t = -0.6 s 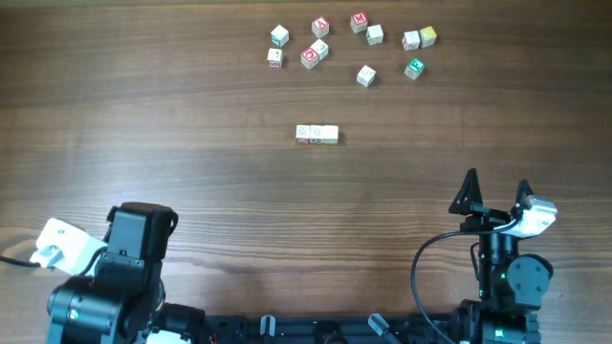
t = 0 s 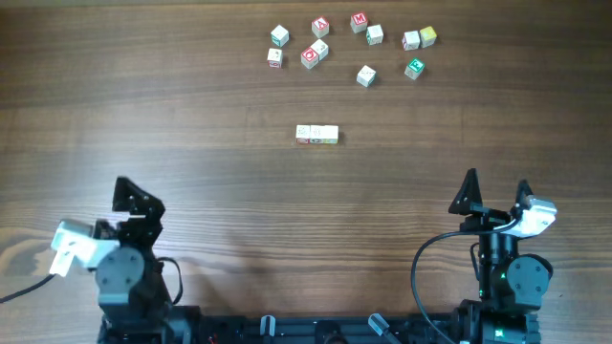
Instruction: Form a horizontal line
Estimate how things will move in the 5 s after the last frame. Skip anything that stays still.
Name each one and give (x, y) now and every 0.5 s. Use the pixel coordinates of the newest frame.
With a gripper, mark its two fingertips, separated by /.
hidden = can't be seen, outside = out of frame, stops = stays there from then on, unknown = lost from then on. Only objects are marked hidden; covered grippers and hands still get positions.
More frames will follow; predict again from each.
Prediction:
robot's left gripper: (103, 218)/(125, 179) (121, 196)/(158, 172) (137, 192)/(183, 177) (137, 192)/(185, 178) (136, 191)/(185, 178) (144, 188)/(194, 179) stops
robot's right gripper: (472, 170)/(520, 180) (472, 170)/(520, 180) (472, 170)/(520, 180) (472, 170)/(520, 180) (472, 170)/(520, 180) (472, 170)/(520, 180) (472, 170)/(520, 180) (458, 173)/(511, 175) (450, 175)/(505, 173) stops

